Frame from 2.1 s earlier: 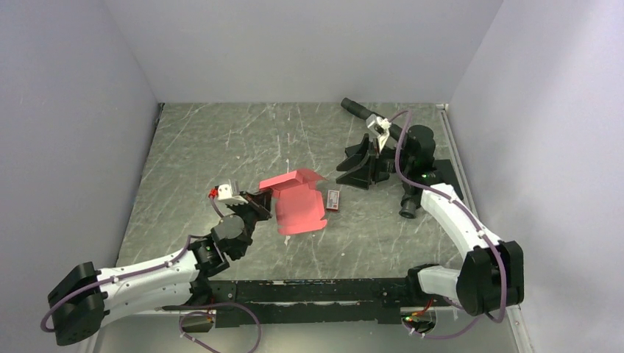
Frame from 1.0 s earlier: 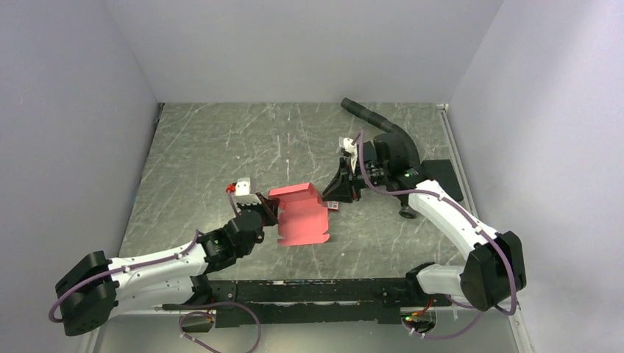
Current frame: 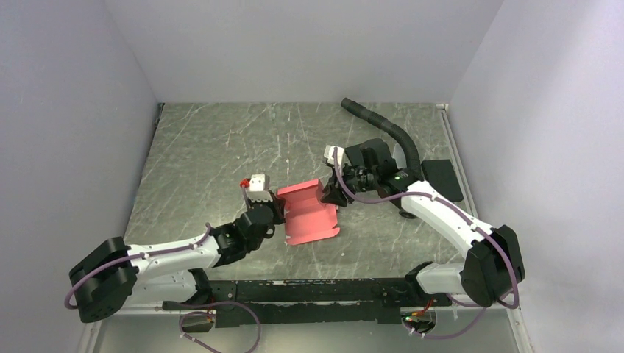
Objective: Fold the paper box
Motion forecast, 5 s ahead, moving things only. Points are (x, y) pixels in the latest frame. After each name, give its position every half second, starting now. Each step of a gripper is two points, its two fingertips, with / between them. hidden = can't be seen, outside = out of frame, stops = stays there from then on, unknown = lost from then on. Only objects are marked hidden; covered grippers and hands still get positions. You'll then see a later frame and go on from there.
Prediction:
red paper box: (308, 212) (312, 210) (314, 209) (318, 206) (321, 205) (321, 207) (317, 215) (314, 217) (311, 215) stops
robot's left gripper: (284, 199)/(284, 199) (287, 198)/(287, 198) (289, 198)/(289, 198) (292, 199)/(292, 199) (298, 200)/(298, 200) (296, 205)/(296, 205) (289, 211)/(289, 211) (287, 211)/(287, 211) (282, 208)/(282, 208) stops
robot's right gripper: (321, 200)/(322, 192) (322, 194)/(326, 182) (322, 191)/(328, 177) (323, 185)/(330, 175) (329, 174)/(329, 173) (324, 179)/(325, 178) (321, 190)/(323, 188) (319, 195)/(322, 191) (320, 200)/(324, 196) (320, 192)/(324, 187) (315, 190)/(318, 186)

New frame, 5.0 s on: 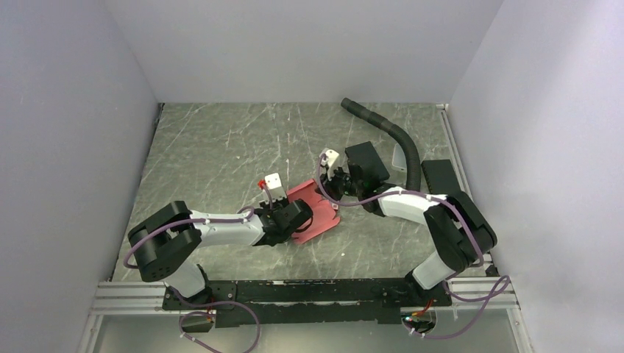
robot's right gripper: (315, 190)/(317, 187) (314, 190)/(317, 186) (315, 187)/(317, 186) (314, 186)/(315, 185) (314, 183)/(314, 183) (309, 186)/(310, 185) (308, 188)/(310, 186) (308, 181)/(309, 181) stops

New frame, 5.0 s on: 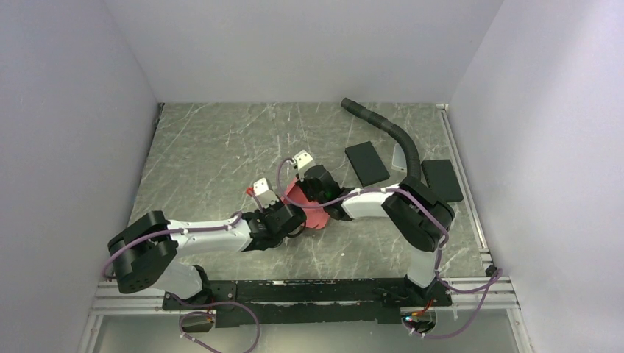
red paper box: (306, 205) (307, 207) (307, 211) (307, 215) (306, 216) (303, 216) (300, 212) (290, 207) (285, 208) stops
robot's left gripper: (286, 212)/(286, 212) (283, 215)/(283, 215) (280, 217)/(280, 217) (279, 217)/(279, 217) (279, 217)/(279, 217) (277, 219)/(277, 219) (277, 223)/(280, 221) (270, 235)/(284, 222) (247, 204)/(267, 197) (256, 207)/(273, 202) (262, 235)/(272, 225)
robot's right gripper: (306, 183)/(306, 183) (304, 188)/(307, 185) (305, 190)/(311, 184) (303, 196)/(314, 184) (307, 203)/(317, 182) (326, 182)/(337, 164) (324, 187)/(334, 175) (326, 190)/(336, 177) stops

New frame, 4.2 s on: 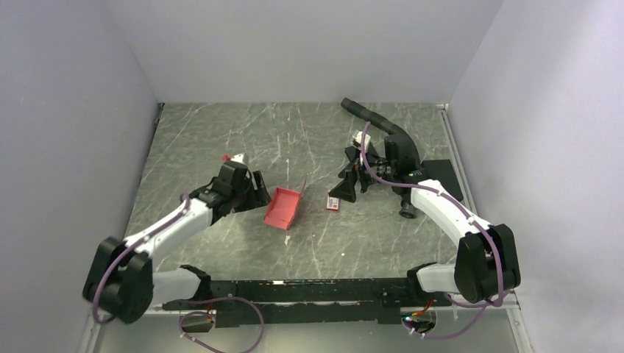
red paper box: (285, 208) (285, 208) (285, 208) (285, 208) (289, 207) (296, 211) (295, 213) (305, 219) stops
robot's left gripper: (251, 204)/(270, 199) (253, 219)/(265, 211) (270, 237)/(278, 227) (271, 229)/(275, 223) (277, 220)/(277, 220) (276, 213)/(276, 213) (276, 192)/(276, 192) (290, 197)/(290, 197) stops
robot's right gripper: (329, 193)/(338, 176) (329, 194)/(338, 176) (329, 195)/(337, 177) (329, 195)/(337, 177) (329, 196)/(336, 178) (329, 197)/(336, 178) (326, 194)/(335, 175) (316, 196)/(324, 171) (311, 210)/(319, 188) (307, 205)/(312, 194) (309, 201)/(312, 196)

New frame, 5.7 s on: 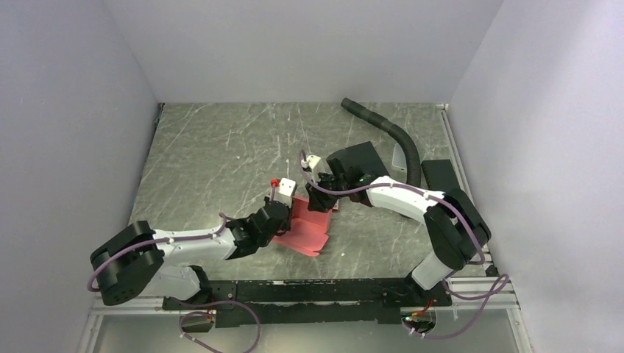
robot's left gripper: (286, 207)/(292, 209) (277, 204)/(292, 209) (276, 203)/(288, 207) (285, 204)/(293, 207) (291, 203)/(292, 203) (292, 202)/(293, 202) (292, 200)/(293, 200) (289, 203)/(291, 203) (286, 205)/(294, 208) (276, 206)/(288, 210) (271, 206)/(288, 211)

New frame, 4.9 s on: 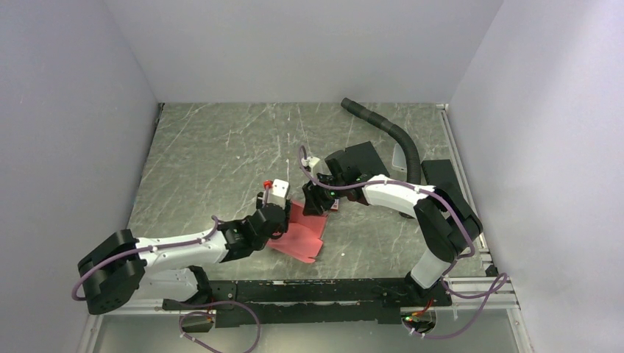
red paper box: (297, 232) (301, 227) (302, 225) (304, 229) (287, 219) (285, 225) (284, 215) (274, 211) stops
robot's left gripper: (274, 207)/(287, 211) (254, 219)/(275, 216) (262, 249)/(279, 236) (282, 240)/(282, 240) (263, 218)/(263, 218) (268, 209)/(268, 209) (277, 197)/(277, 197) (271, 193)/(272, 193) (269, 184)/(274, 192) (237, 164)/(266, 180) (199, 188)/(231, 194)
robot's right gripper: (303, 213)/(309, 206) (306, 207)/(314, 198) (307, 206)/(315, 197) (305, 209)/(314, 199) (315, 198)/(323, 176) (333, 212)/(333, 186) (338, 211)/(340, 186) (337, 210)/(340, 187) (337, 210)/(340, 187) (328, 200)/(342, 188) (319, 199)/(342, 190)

